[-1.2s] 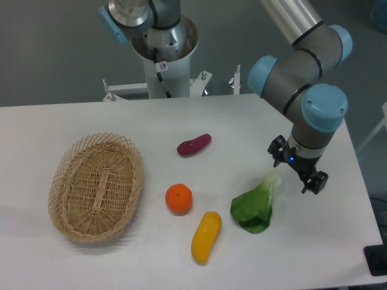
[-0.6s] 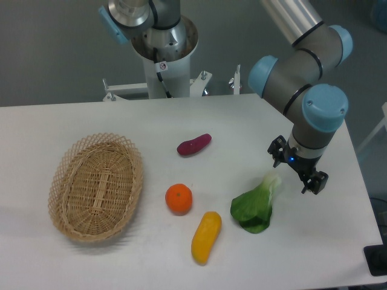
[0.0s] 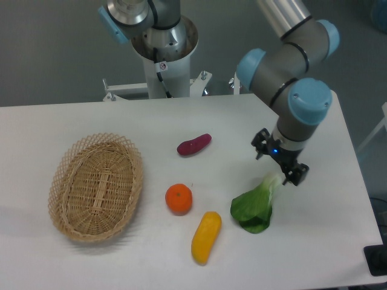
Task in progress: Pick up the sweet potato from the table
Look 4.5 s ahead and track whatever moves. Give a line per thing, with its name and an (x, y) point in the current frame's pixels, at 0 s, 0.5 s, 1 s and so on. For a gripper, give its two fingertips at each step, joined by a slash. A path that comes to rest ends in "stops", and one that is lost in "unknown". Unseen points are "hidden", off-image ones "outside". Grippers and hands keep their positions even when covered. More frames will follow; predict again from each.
purple sweet potato: (194, 145) (194, 145) (194, 145) (194, 145) (194, 145) (194, 145) (199, 150) (212, 157) (245, 163) (275, 182)
gripper: (286, 183)/(261, 160) (250, 158)/(227, 137) (213, 152)/(193, 129) (201, 155)/(181, 133) (195, 160)/(176, 138) (197, 157)/(180, 137) (193, 153)/(188, 148) (212, 162)/(207, 158) (249, 166)/(243, 162) (281, 188)/(274, 184)

